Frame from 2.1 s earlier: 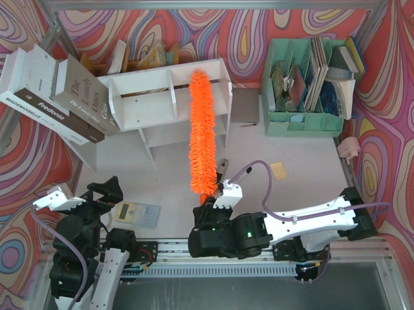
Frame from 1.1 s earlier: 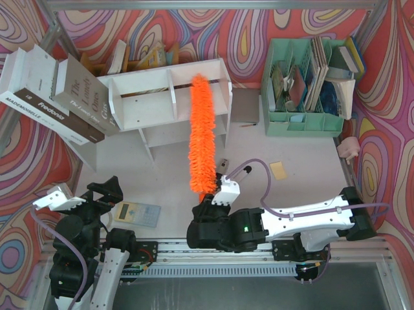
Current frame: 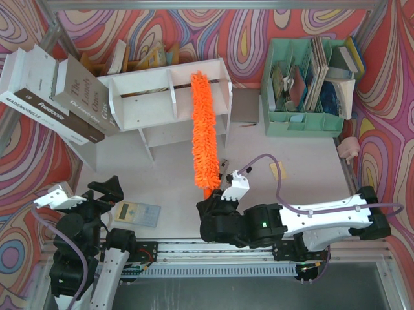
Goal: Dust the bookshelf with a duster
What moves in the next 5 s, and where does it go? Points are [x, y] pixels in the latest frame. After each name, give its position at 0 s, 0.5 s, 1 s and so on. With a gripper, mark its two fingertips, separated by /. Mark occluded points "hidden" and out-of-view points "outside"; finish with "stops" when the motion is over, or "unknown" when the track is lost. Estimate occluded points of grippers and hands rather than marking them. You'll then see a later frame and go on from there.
orange duster: [206, 145] [211, 141] [216, 142] [214, 142] [193, 138] [190, 144] [195, 146] [201, 143] [214, 133] [198, 123] [170, 148]
robot's right gripper: [199, 205]/[205, 206] [204, 201]/[211, 202] [209, 196]/[215, 197] [210, 203]/[216, 204] [190, 204]/[197, 203] [196, 209]/[202, 209] [206, 204]/[212, 205] [192, 209]/[198, 208] [212, 197]/[218, 197] [205, 192]/[211, 190] [194, 215]/[200, 211]

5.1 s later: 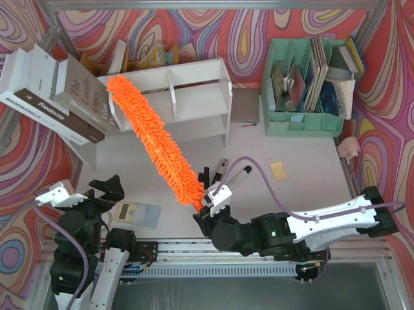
orange duster: [166, 152] [144, 161] [149, 156] [160, 163] [185, 157] [189, 163] [184, 156] [188, 149] [191, 147] [188, 167] [191, 169]
robot's right gripper: [195, 216]/[200, 211] [200, 214]/[204, 207] [202, 205]/[206, 199] [208, 209]/[212, 204] [227, 207]/[232, 201] [233, 208]/[238, 203] [235, 197]/[239, 191] [249, 177]/[254, 172] [249, 180]/[253, 174] [248, 191]/[251, 185] [241, 188]/[243, 182]

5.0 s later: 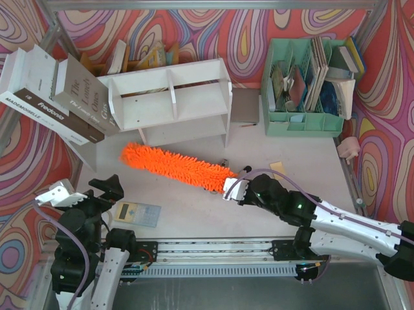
orange duster: [191, 169] [189, 156] [192, 159] [192, 160] [190, 158] [190, 156] [190, 155] [191, 153] [197, 151] [202, 150] [211, 151]
robot's right gripper: [241, 189]/[243, 183] [242, 170]/[244, 164] [242, 165]/[243, 160] [242, 159]/[242, 153] [240, 164]/[241, 158] [236, 148]/[236, 142] [241, 166]/[241, 161] [242, 159]/[243, 153] [253, 158]/[254, 152] [259, 157]/[260, 151] [264, 160]/[266, 154]

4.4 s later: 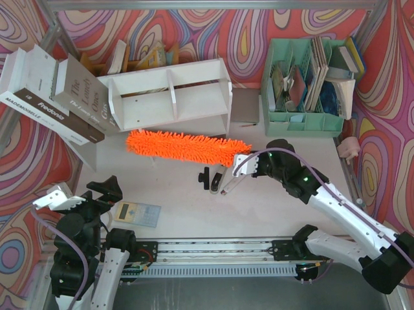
orange duster: [201, 150] [210, 151] [218, 152] [217, 150] [210, 145] [215, 143] [217, 141] [212, 143] [196, 153] [196, 157] [214, 152]
robot's right gripper: [259, 157]/[260, 151] [264, 160]/[266, 154] [274, 171]/[276, 164] [266, 174]/[269, 168] [256, 176]/[259, 171] [253, 178]/[257, 173] [253, 177]/[257, 172] [251, 177]/[256, 174] [232, 193]/[237, 189] [215, 212]/[220, 208] [231, 208]/[237, 206]

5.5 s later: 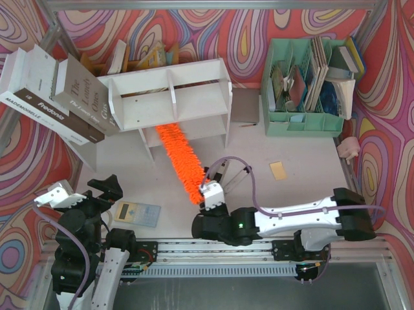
orange duster: [184, 160] [206, 154] [201, 155] [209, 153] [211, 153] [217, 151] [204, 154] [202, 157] [216, 154] [225, 152] [206, 150]
robot's right gripper: [207, 216]/[213, 214] [211, 214]/[217, 212] [217, 211]/[224, 210] [220, 210]/[227, 209] [220, 210]/[226, 209] [226, 208]/[233, 207] [210, 211]/[216, 210] [213, 214]/[219, 212] [232, 209]/[238, 208] [235, 213]/[241, 212] [217, 206]/[223, 204]

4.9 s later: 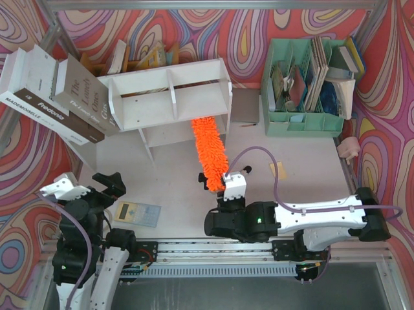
orange duster: [212, 148] [172, 159] [178, 161] [184, 163] [179, 165] [189, 164] [198, 162] [216, 164] [197, 185] [194, 204] [201, 199]
robot's right gripper: [220, 206]/[226, 205] [192, 216]/[198, 213] [201, 221]/[206, 219] [222, 217]/[228, 215] [204, 222]/[210, 219] [227, 217]/[234, 216] [216, 220]/[222, 218] [223, 219]/[229, 217] [217, 238]/[222, 234] [230, 254]/[235, 249] [232, 246]/[237, 242]

